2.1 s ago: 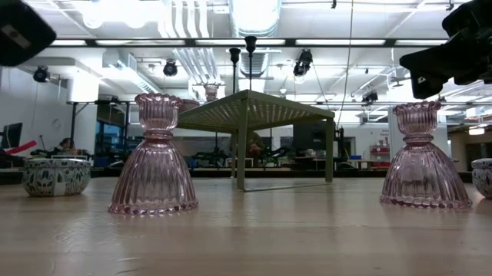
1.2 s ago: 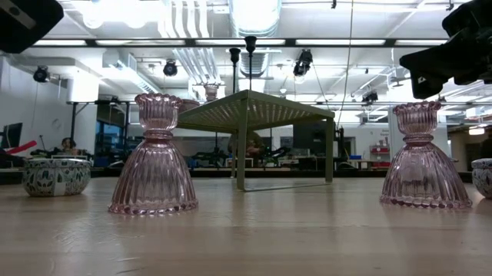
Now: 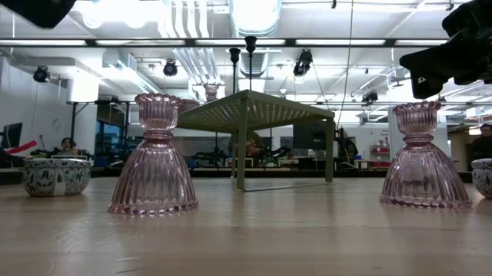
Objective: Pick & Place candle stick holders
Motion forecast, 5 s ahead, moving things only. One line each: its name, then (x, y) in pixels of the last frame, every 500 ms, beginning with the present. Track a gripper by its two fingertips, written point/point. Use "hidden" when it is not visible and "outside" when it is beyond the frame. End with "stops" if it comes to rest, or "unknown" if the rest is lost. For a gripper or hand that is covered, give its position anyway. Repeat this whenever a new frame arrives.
tall black metal candlestick holder: hidden (80, 12) (233, 18) (261, 38) (266, 50) (271, 62) (273, 62) (279, 61) stops
robot's left gripper: outside outside outside outside (276, 20)/(277, 19) (271, 34)/(273, 33) (276, 38)/(278, 37) (277, 47)/(280, 44) (270, 37)/(276, 33) (244, 15)/(247, 8) (210, 6)/outside

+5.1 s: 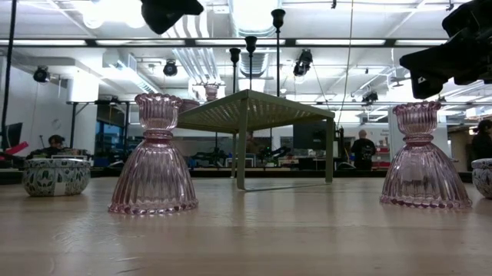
pink glass candlestick holder: (155, 155) (155, 155) (155, 155) (155, 155) (155, 155) (158, 144) (163, 126) (171, 107) (193, 82) (214, 57) (210, 71)
robot's left gripper: (204, 7)/outside (194, 60)/(172, 23) (182, 106)/(155, 80) (180, 113)/(155, 90) (178, 111)/(159, 94) (177, 118)/(163, 109) (181, 110)/(168, 98) (186, 62)/(173, 42) (205, 22)/(208, 5) (213, 37)/(222, 27) (208, 52)/(218, 45)

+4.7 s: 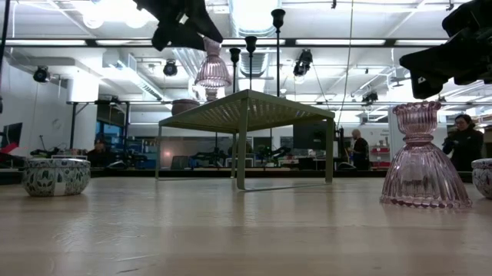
pink glass candlestick holder: (213, 63) (211, 76) (222, 90) (230, 94) stops
robot's left gripper: (211, 45)/(221, 36) (208, 59)/(219, 53) (221, 74)/(232, 69) (228, 80)/(239, 76) (228, 81)/(239, 77) (227, 81)/(238, 77) (227, 82)/(239, 78) (226, 82)/(241, 74) (224, 60)/(240, 49) (247, 15)/outside outside

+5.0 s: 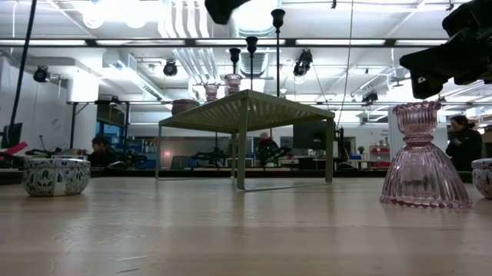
pink glass candlestick holder: (424, 156) (424, 156) (424, 156) (424, 156) (424, 156) (424, 156) (424, 156) (424, 156) (424, 156) (423, 153) (422, 140)
robot's left gripper: outside outside outside (355, 8)/outside (355, 27)/(374, 0) (387, 70)/(417, 52) (403, 94)/(432, 71) (404, 109)/(435, 91) (405, 113)/(435, 96) (412, 123)/(444, 109) (416, 120)/(441, 109)

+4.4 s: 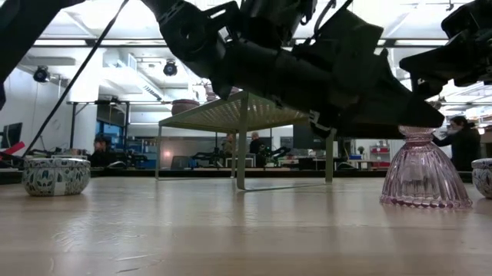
pink glass candlestick holder: (424, 156) (422, 142) (421, 129) (420, 116) (340, 61) (273, 26) (255, 73) (253, 85) (254, 87) stops
robot's left gripper: (409, 127)/(441, 114) (414, 122)/(442, 110) (420, 116)/(436, 109) (417, 86)/(432, 73) (358, 0)/outside (274, 3)/outside (250, 53)/(261, 50) (251, 69)/(262, 65) (253, 74)/(264, 70) (253, 75)/(265, 70) (251, 71)/(270, 63)

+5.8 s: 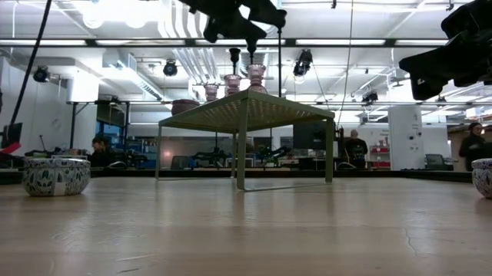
robot's left gripper: (264, 30)/(282, 19) (266, 10)/outside (243, 20)/(246, 11) (194, 18)/(193, 18) (136, 23)/(136, 23) (112, 24)/(111, 24) (99, 32)/(98, 31) (102, 36)/(100, 35) stops
robot's right gripper: (400, 66)/(400, 66) (400, 66)/(400, 66) (400, 66)/(400, 66) (400, 66)/(400, 66) (400, 65)/(400, 65) (399, 43)/(399, 43) (400, 26)/(400, 26) (409, 24)/(405, 29) (412, 27)/(395, 56) (474, 33)/(429, 75) outside/(452, 113)

